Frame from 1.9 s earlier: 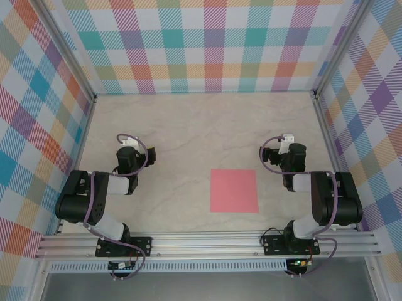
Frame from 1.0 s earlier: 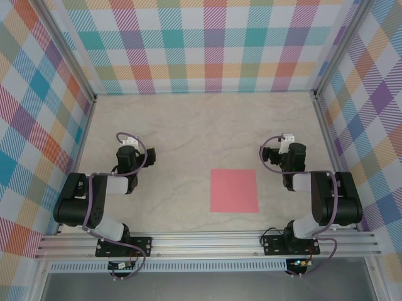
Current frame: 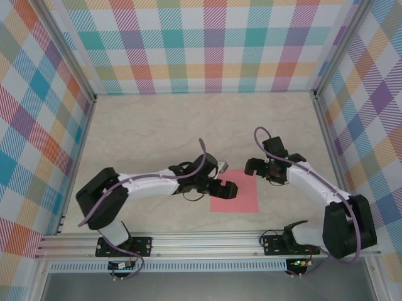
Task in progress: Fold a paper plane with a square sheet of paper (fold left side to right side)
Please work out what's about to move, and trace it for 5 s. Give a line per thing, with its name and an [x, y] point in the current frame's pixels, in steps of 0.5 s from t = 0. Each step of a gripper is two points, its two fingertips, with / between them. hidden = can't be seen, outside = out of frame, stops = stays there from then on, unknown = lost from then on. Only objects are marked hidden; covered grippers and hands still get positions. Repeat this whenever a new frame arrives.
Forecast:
pink paper sheet: [234, 191] [227, 180] [220, 170] [214, 161] [214, 161] [214, 161] [211, 162] [210, 160] [218, 146] [218, 134] [216, 141]
robot's left gripper: [219, 190]/[235, 194] [231, 191]/[249, 194] [219, 170]/[236, 171] [212, 162]/[227, 163] [200, 159]/[215, 159] [199, 171]/[214, 169] [199, 171]/[213, 169] [195, 168]/[210, 166] [177, 150]/[189, 145] [185, 131]/[190, 134] [199, 134]/[199, 134]
robot's right gripper: [249, 170]/[270, 176] [256, 171]/[278, 176] [259, 171]/[282, 176] [256, 171]/[278, 176] [231, 145]/[249, 149] [217, 145]/[235, 147] [209, 155]/[226, 155] [213, 163]/[220, 164] [221, 142]/[223, 143] [222, 133]/[223, 132] [220, 134]/[221, 133]

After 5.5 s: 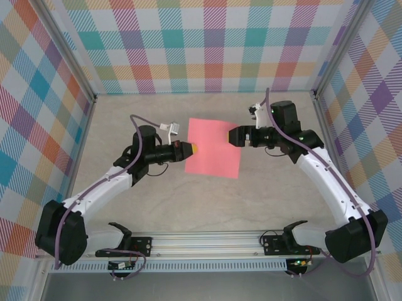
pink paper sheet: [214, 148] [202, 169] [203, 165] [207, 165] [210, 165] stops
robot's left gripper: [196, 149]/[196, 149] [189, 169]/[189, 169] [189, 165]/[191, 164] [198, 160]/[206, 157] [205, 164]/[213, 161] [206, 164]/[211, 162] [202, 165]/[209, 162] [197, 164]/[206, 161] [201, 163]/[209, 160] stops
robot's right gripper: [228, 136]/[242, 135] [221, 156]/[225, 158] [215, 166]/[217, 167] [215, 168]/[217, 168] [216, 164]/[221, 166] [212, 155]/[218, 159] [214, 160]/[214, 160] [218, 160]/[218, 160] [218, 162]/[219, 162] [218, 162]/[224, 164] [231, 162]/[239, 164]

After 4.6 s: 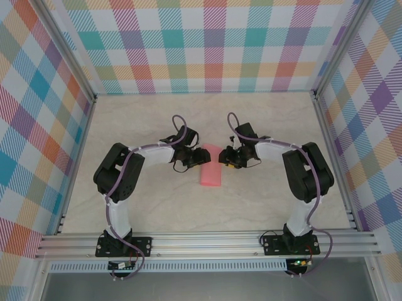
robot's left gripper: [201, 164]/[209, 161] [201, 164]/[210, 161] [201, 164]/[210, 161] [201, 164]/[210, 162] [201, 164]/[210, 162] [201, 164]/[211, 162] [204, 155]/[212, 153] [209, 162]/[215, 161] [203, 168]/[209, 167] [195, 168]/[200, 167] [208, 164]/[212, 163]
robot's right gripper: [220, 162]/[226, 164] [232, 162]/[239, 164] [227, 160]/[233, 162] [224, 161]/[226, 162] [219, 165]/[219, 165] stops

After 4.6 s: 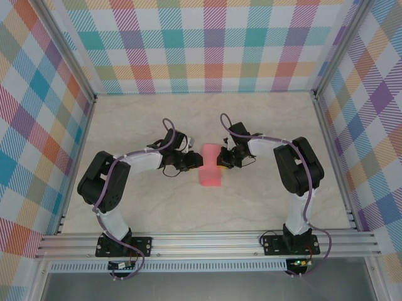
robot's left gripper: [199, 166]/[203, 164] [208, 166]/[211, 165] [208, 166]/[211, 165] [208, 166]/[211, 165] [207, 167]/[211, 166] [205, 178]/[209, 178] [201, 189]/[205, 188] [209, 165]/[212, 164] [208, 171]/[211, 170] stops
robot's right gripper: [218, 166]/[218, 166] [217, 166]/[218, 166] [216, 156]/[216, 157] [212, 150]/[212, 150] [211, 152]/[211, 152] [211, 153]/[211, 153] [211, 153]/[211, 153] [210, 153]/[211, 153] [209, 148]/[211, 149] [217, 164]/[218, 164] [215, 178]/[216, 178]

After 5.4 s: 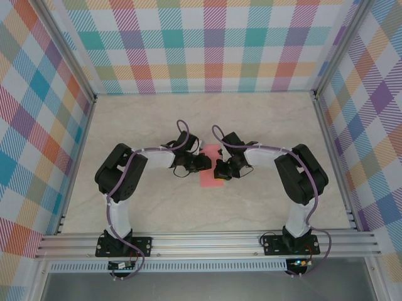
robot's left gripper: [207, 168]/[211, 167] [203, 158]/[206, 157] [201, 151]/[204, 150] [192, 143]/[195, 142] [206, 166]/[210, 165] [206, 169]/[209, 168] [206, 165]/[210, 164] [207, 159]/[210, 158] [209, 151]/[212, 150] [204, 145]/[208, 144] [188, 149]/[192, 148]
robot's right gripper: [216, 178]/[217, 178] [217, 178]/[217, 178] [217, 178]/[217, 178] [217, 178]/[217, 178] [217, 178]/[217, 178] [217, 178]/[217, 178] [217, 178]/[218, 178] [218, 177]/[218, 177] [217, 176]/[218, 176] [218, 176]/[218, 176] [227, 177]/[233, 176]

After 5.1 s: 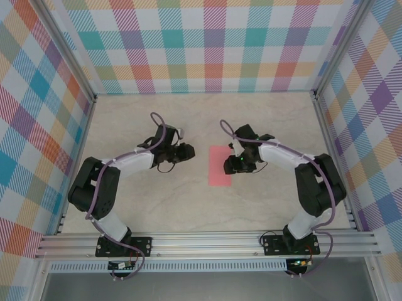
robot's left gripper: [190, 155]/[194, 154] [203, 164]/[208, 162] [199, 163]/[206, 162] [198, 164]/[205, 163] [205, 170]/[219, 176] [218, 178]/[231, 187] [221, 178]/[234, 189] [220, 176]/[231, 185] [225, 179]/[226, 179] [225, 181]/[225, 181] [222, 176]/[222, 176]
robot's right gripper: [228, 172]/[237, 171] [226, 151]/[236, 154] [222, 146]/[231, 149] [222, 150]/[228, 152] [224, 155]/[226, 155] [225, 153]/[226, 153] [225, 152]/[226, 152] [225, 151]/[225, 151] [224, 151]/[226, 152] [228, 137]/[236, 141] [246, 152]/[252, 156]

